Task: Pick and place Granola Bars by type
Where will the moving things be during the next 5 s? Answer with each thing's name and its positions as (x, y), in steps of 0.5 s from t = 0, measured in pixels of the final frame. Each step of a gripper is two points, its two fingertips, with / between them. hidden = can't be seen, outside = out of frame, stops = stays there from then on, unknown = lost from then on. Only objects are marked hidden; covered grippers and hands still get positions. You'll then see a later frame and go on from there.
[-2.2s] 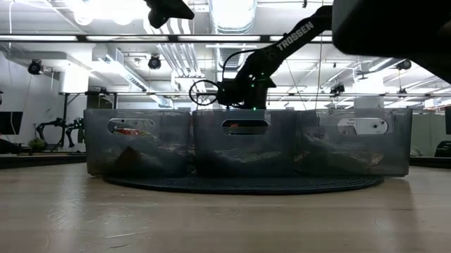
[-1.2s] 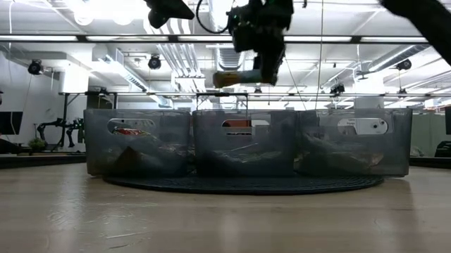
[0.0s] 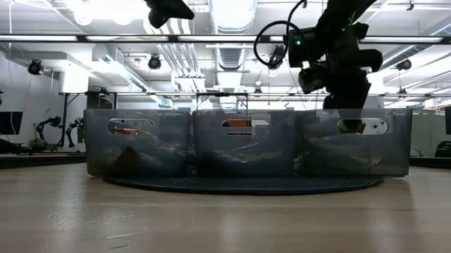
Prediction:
blue and yellow granola bar: (350, 127) (349, 136) (349, 141) stops
robot's left gripper: (192, 17)/(192, 17) (192, 17)/(192, 17) (192, 16)/(192, 16) (191, 18)/(191, 18) (182, 31)/(182, 30) (187, 45)/(188, 37) (191, 75)/(186, 72) (186, 105)/(188, 104) (181, 119)/(196, 116) (178, 135)/(195, 133) (174, 151)/(192, 151)
robot's right gripper: (350, 129)/(349, 131) (345, 125)/(341, 131) (307, 92)/(305, 97) (282, 33)/(282, 33) (292, 24)/(292, 25) (292, 29)/(292, 29) stops

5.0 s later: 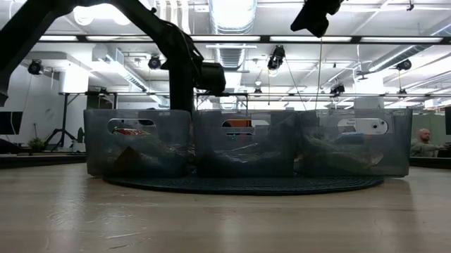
robot's left gripper: (174, 151)/(192, 151) (170, 162)/(189, 162) (177, 162)/(186, 162) (189, 151)/(196, 150) (191, 144)/(197, 143) (193, 144)/(199, 143) (192, 145)/(202, 144) (190, 155)/(201, 155) (189, 162)/(194, 162) (199, 147)/(200, 147) (238, 82)/(239, 82)

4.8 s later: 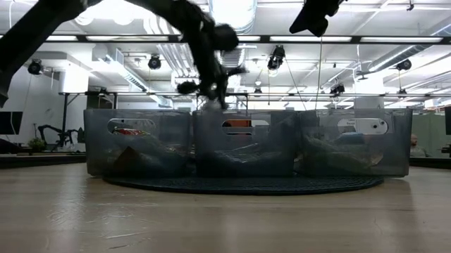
silver wrapped granola bar: (212, 111) (257, 44) (300, 18) (312, 49) (306, 71) (309, 74) (313, 82) (316, 95) (331, 151) stops
robot's left gripper: (220, 110)/(221, 110) (267, 43)/(268, 43) outside (322, 40)/(323, 37) (316, 59)/(317, 56) (320, 52)/(321, 49) (318, 59)/(323, 45) (320, 54)/(326, 36) (321, 50)/(329, 23) outside outside
robot's right gripper: (290, 31)/(290, 31) (317, 7)/(317, 7) outside outside (345, 6)/(345, 6) (341, 7)/(341, 7) (341, 7)/(341, 7) (341, 7)/(341, 7) (339, 8)/(339, 8) (314, 25)/(314, 25) (285, 38)/(285, 39)

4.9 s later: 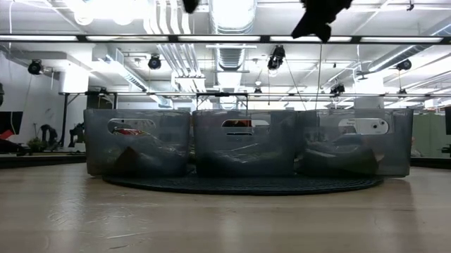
robot's left gripper: outside outside outside outside outside outside outside outside outside stops
robot's right gripper: (292, 36)/(292, 36) (267, 50)/(267, 58) (244, 76)/(242, 83) (240, 116)/(237, 120) (234, 128)/(231, 131) (234, 149)/(232, 150) (235, 158)/(233, 157) (235, 158)/(233, 157) (233, 146)/(231, 146) (244, 139)/(241, 142) (241, 136)/(237, 140)

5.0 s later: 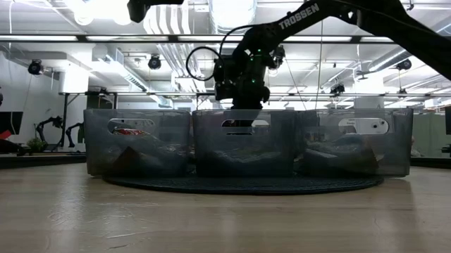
robot's left gripper: (183, 1)/(183, 1) (182, 4)/(182, 4) (181, 5)/(182, 5) (181, 8)/(181, 8) (180, 10)/(180, 10) (180, 10)/(180, 10) (180, 10)/(180, 10) (179, 11)/(179, 11) (177, 15)/(177, 15) stops
robot's right gripper: (241, 136)/(237, 140) (247, 114)/(243, 121) (279, 86)/(276, 94) (292, 111)/(292, 115) (295, 107)/(294, 113) (289, 111)/(287, 119) (266, 124)/(263, 129) (254, 136)/(251, 139) (255, 140)/(250, 142) (251, 152)/(246, 151) (246, 151)/(241, 151)

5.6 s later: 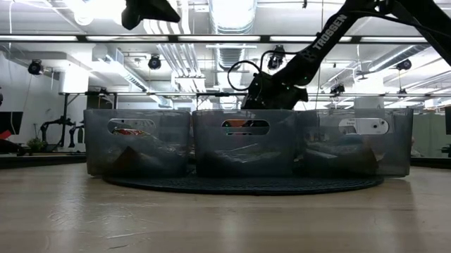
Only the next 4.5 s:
brown wrapped granola bar: hidden hidden hidden hidden hidden hidden hidden (251, 72) (274, 58) (298, 44)
robot's right gripper: (245, 153)/(240, 152) (247, 154)/(242, 153) (244, 154)/(239, 153) (240, 162)/(236, 161) (240, 163)/(238, 162) (238, 159)/(238, 159) (253, 135)/(252, 135) (268, 91)/(267, 92) (305, 58)/(303, 60) (327, 60)/(326, 62)

